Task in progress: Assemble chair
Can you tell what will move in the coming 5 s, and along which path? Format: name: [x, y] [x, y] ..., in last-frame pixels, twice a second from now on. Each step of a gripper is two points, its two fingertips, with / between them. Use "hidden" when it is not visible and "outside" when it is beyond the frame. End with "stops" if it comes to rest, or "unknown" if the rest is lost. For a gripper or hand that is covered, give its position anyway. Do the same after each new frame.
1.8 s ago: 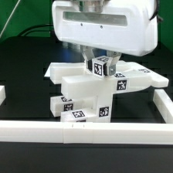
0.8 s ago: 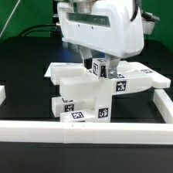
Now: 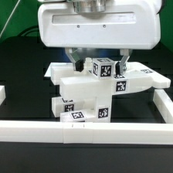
white cube nut with markers: [103, 68] [103, 68] [103, 68] [103, 68] [103, 68] [99, 68] [96, 68] [97, 68] [100, 68] [102, 69] [104, 69]
gripper: [82, 71]/[116, 73] [81, 73]/[118, 71] [85, 75]/[118, 70] [95, 73]/[109, 71] [95, 73]/[110, 72] [93, 72]/[108, 73] [89, 71]/[102, 73] [93, 71]/[103, 74] [98, 70]/[104, 75] [95, 68]/[108, 77] [88, 69]/[115, 76]

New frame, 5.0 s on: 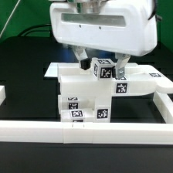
white cube nut with markers: [104, 69] [104, 69] [104, 69] [102, 69] [102, 69] [102, 69] [103, 70] [105, 70] [107, 70] stops
white chair assembly: [107, 88] [107, 88] [107, 88] [106, 88] [107, 88] [107, 88] [109, 89] [112, 89] stops
gripper: [88, 69]/[115, 76] [85, 72]/[122, 74] [86, 75]/[117, 73] [94, 75]/[109, 74] [95, 74]/[110, 75] [97, 73]/[110, 76] [99, 73]/[110, 77] [103, 73]/[111, 77] [99, 70]/[116, 80] [91, 71]/[122, 78] [89, 77]/[127, 78]

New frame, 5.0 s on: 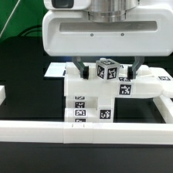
white cube nut with markers: [108, 70] [108, 70] [108, 70] [110, 69] [110, 70] [109, 71] [111, 70] stops
white chair assembly: [113, 89] [113, 89] [113, 89] [115, 89] [116, 90] [118, 90] [119, 90] stops
gripper: [89, 77]/[127, 78] [88, 80]/[124, 75] [93, 75]/[122, 65] [101, 73]/[115, 68] [100, 72]/[115, 69] [103, 72]/[119, 73] [107, 70]/[119, 73] [111, 70]/[120, 75] [105, 69]/[129, 78] [96, 71]/[132, 75] [94, 75]/[131, 73]

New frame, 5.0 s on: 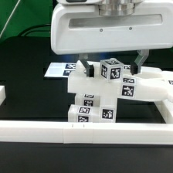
white cube nut with markers: [112, 70] [111, 70] [110, 71] [109, 71] [111, 71] [121, 72] [126, 72] [131, 73] stops
white chair assembly: [119, 90] [118, 90] [118, 90] [122, 92] [130, 94] [146, 97] [149, 98] [152, 99] stops
gripper: [94, 75]/[131, 73] [98, 78]/[120, 75] [102, 77]/[117, 76] [101, 77]/[116, 78] [104, 76]/[118, 79] [115, 76]/[125, 80] [125, 75]/[131, 81] [129, 75]/[130, 81] [128, 73]/[132, 85] [136, 56]/[149, 65] [140, 47]/[153, 54]

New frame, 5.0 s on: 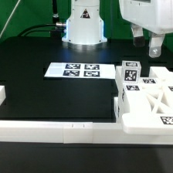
gripper: [140, 47]/[153, 54] [141, 44]/[157, 51] [145, 38]/[165, 45] [140, 38]/[171, 42] [138, 42]/[171, 41] [133, 47]/[163, 45] [132, 47]/[161, 47] [124, 65]/[150, 65] [120, 71]/[145, 72] [115, 82]/[140, 83] [121, 83]/[135, 84]

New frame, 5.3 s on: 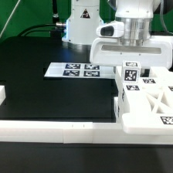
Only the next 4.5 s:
white cube nut with markers: hidden [129, 62] [151, 51] [171, 40] [171, 44] [171, 52] [171, 59] [171, 64] [171, 67] [171, 69]
gripper: [123, 83]/[133, 84] [122, 70]/[134, 70] [138, 45]/[151, 45] [167, 42]/outside [169, 47]/outside [168, 50]/outside [165, 62]/outside [165, 65]/outside [164, 69]/outside [163, 71]/outside

